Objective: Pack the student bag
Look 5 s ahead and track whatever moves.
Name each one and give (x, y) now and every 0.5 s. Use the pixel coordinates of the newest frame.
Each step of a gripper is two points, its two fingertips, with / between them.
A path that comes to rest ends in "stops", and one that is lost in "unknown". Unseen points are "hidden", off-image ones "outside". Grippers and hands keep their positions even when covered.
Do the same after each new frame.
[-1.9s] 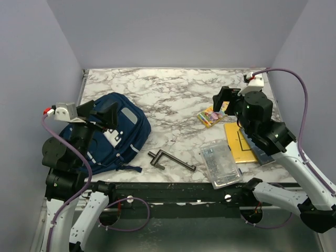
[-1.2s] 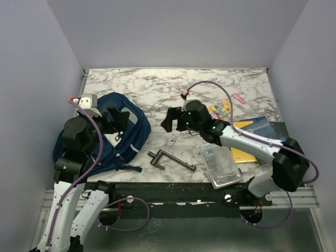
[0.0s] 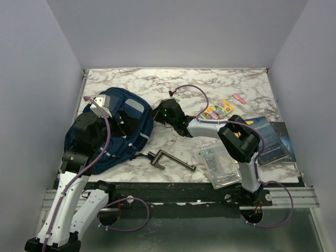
navy blue backpack: (111, 130) (133, 117) (133, 117) (132, 116) (130, 115) (131, 115) (135, 113) (139, 111) (138, 111) (139, 112) (140, 112)
robot's left gripper: (122, 120)/(139, 120) (122, 120)/(139, 119) (117, 120)/(134, 115) (120, 137)/(131, 126) (129, 140)/(140, 133) (134, 140)/(141, 136) (138, 136)/(142, 134) (138, 132)/(138, 132) (125, 133)/(125, 133) (142, 137)/(142, 137) (145, 137)/(145, 137)
robot's right gripper: (151, 113)/(151, 113) (165, 102)/(175, 102) (150, 125)/(159, 120) (140, 126)/(146, 128) (140, 127)/(140, 127) (141, 127)/(141, 127) (143, 126)/(143, 126) (145, 124)/(145, 124) (152, 116)/(152, 116) (157, 113)/(164, 115) (147, 131)/(154, 136)

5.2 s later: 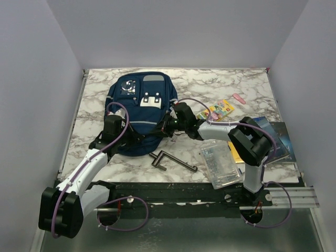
robot's left gripper: (144, 138)/(144, 138) (115, 135)/(115, 135) (112, 133)/(112, 133) (113, 133)/(113, 133) (116, 135)/(116, 135) (110, 131)/(110, 131) (96, 140)/(107, 126) (123, 121)/(142, 125) (129, 117)/(144, 124) (138, 118)/(138, 118) (134, 119)/(140, 122)
robot's right gripper: (151, 132)/(151, 132) (154, 128)/(154, 128) (151, 126)/(151, 126) (152, 123)/(154, 127) (149, 120)/(149, 121) (147, 119)/(147, 119) (148, 116)/(148, 116) (148, 118)/(148, 118) (149, 117)/(149, 117) (154, 113)/(161, 120) (209, 101)/(221, 107)

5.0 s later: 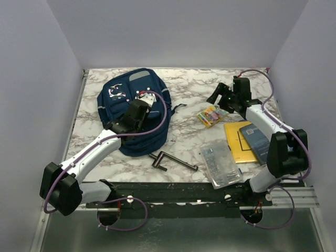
colorful yellow crayon box: (216, 113) (214, 114) (208, 116) (193, 122) (193, 122) (193, 122) (193, 122) (190, 122) (187, 120) (187, 117) (186, 117)
robot's left gripper: (134, 119)/(139, 121) (153, 108)/(166, 113) (179, 114)/(191, 119) (181, 109)/(195, 119) (186, 113)/(196, 126) (183, 119)/(194, 129) (183, 122)/(194, 130) (184, 123)/(194, 130) (185, 117)/(198, 128) (186, 114)/(196, 125) (188, 113)/(193, 119)
robot's right gripper: (208, 101)/(220, 107) (222, 99)/(234, 105) (211, 107)/(221, 112) (208, 112)/(220, 118) (213, 111)/(223, 119) (210, 119)/(215, 123) (209, 122)/(212, 125) (209, 123)/(209, 123) (205, 121)/(205, 121) (204, 120)/(204, 120) (205, 117)/(205, 117)

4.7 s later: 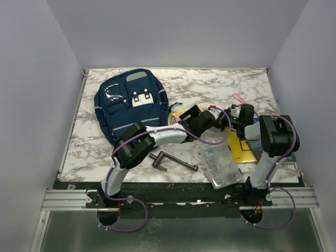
colorful yellow crayon box: (186, 117) (185, 117) (185, 117) (185, 117) (185, 119) (188, 118) (189, 120) (190, 122) (178, 123) (162, 122) (148, 126)
robot's left gripper: (185, 114)/(194, 125) (189, 114)/(193, 118) (188, 114)/(192, 119) (186, 114)/(191, 120) (180, 111)/(194, 123) (154, 119)/(167, 131) (144, 120)/(154, 129) (144, 120)/(146, 122) stops
robot's right gripper: (204, 119)/(204, 119) (205, 117)/(205, 117) (203, 102)/(204, 113) (188, 109)/(191, 116) (190, 114)/(192, 117) (193, 115)/(194, 116) (196, 115)/(196, 116) (196, 119)/(197, 121) (182, 121)/(183, 123) (167, 120)/(168, 121) (155, 114)/(159, 119)

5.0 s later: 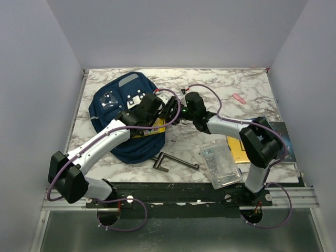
colorful yellow crayon box: (148, 127) (137, 130) (136, 131) hidden hidden hidden hidden hidden hidden hidden hidden
robot's left gripper: (147, 121)/(147, 121) (148, 121)/(148, 121) (150, 122)/(150, 122) (150, 122)/(150, 122) (150, 122)/(150, 122) (149, 121)/(149, 121) (149, 120)/(149, 120) (150, 122)/(150, 122) (120, 122)/(135, 123) (109, 136)/(116, 130) (112, 131)/(118, 126)
robot's right gripper: (155, 114)/(160, 119) (163, 130)/(168, 134) (156, 129)/(158, 131) (153, 135)/(155, 136) (150, 130)/(150, 130) (148, 120)/(149, 121) (150, 121)/(158, 125) (161, 123)/(171, 127) (157, 124)/(164, 128) (154, 124)/(161, 127) (153, 124)/(159, 128)

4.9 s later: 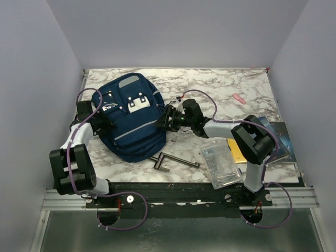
robot's left gripper: (112, 130)/(116, 126) (117, 128)/(117, 128) (117, 124)/(117, 124) (118, 123)/(118, 123) (118, 124)/(118, 124) (118, 124)/(118, 124) (118, 126)/(118, 126) (124, 130)/(124, 130) (118, 127)/(118, 127) stops
robot's right gripper: (153, 125)/(160, 128) (150, 121)/(157, 124) (153, 112)/(167, 107) (127, 150)/(127, 135) (117, 143)/(114, 135) (117, 137)/(115, 134) (119, 137)/(119, 137) (129, 142)/(129, 142) (147, 149)/(147, 147) (128, 142)/(134, 140) (131, 142)/(136, 142)

